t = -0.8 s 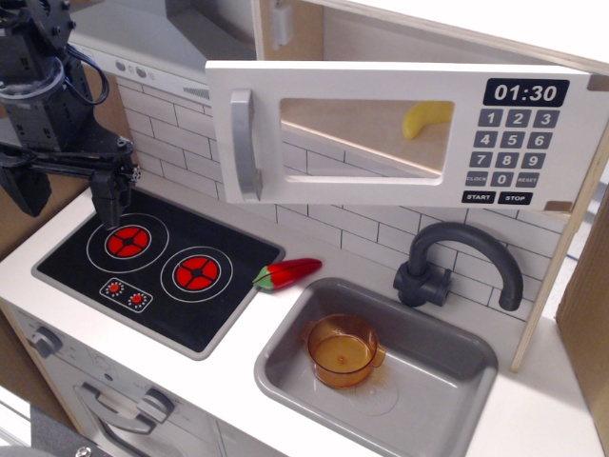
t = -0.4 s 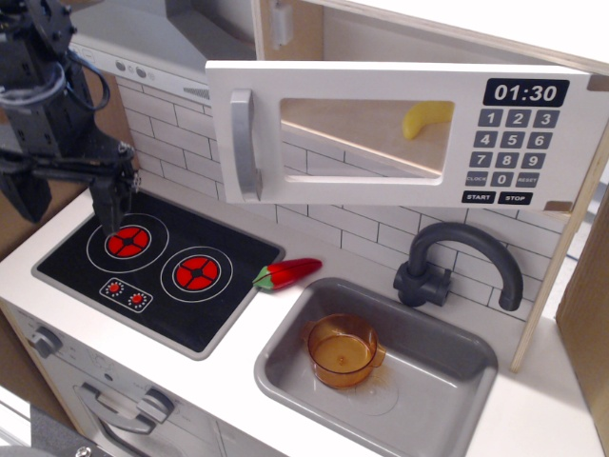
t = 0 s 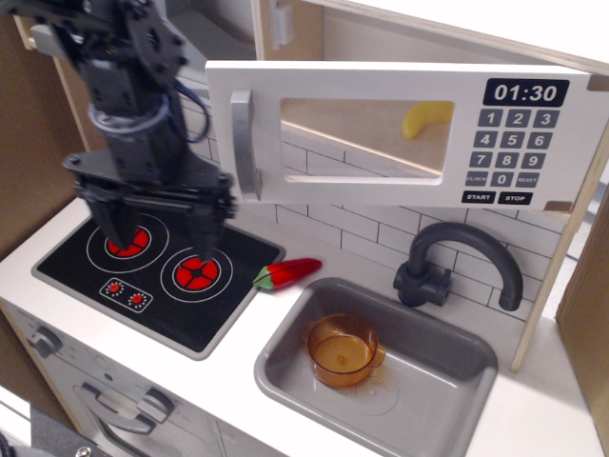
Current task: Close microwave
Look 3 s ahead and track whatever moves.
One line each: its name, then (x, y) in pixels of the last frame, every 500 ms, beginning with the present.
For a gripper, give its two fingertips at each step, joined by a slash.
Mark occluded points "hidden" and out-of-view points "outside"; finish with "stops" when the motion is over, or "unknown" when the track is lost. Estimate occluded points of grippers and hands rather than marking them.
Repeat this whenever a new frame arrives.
white microwave door: (403, 136) (403, 136) (405, 131) (410, 119) (415, 106) (418, 99) (420, 96)
black robot gripper: (124, 248)/(207, 260) (239, 240)/(321, 246) (311, 223)/(391, 225) (319, 192)/(394, 194) (326, 160)/(397, 163) (328, 142)/(396, 145) (324, 146)/(392, 149)

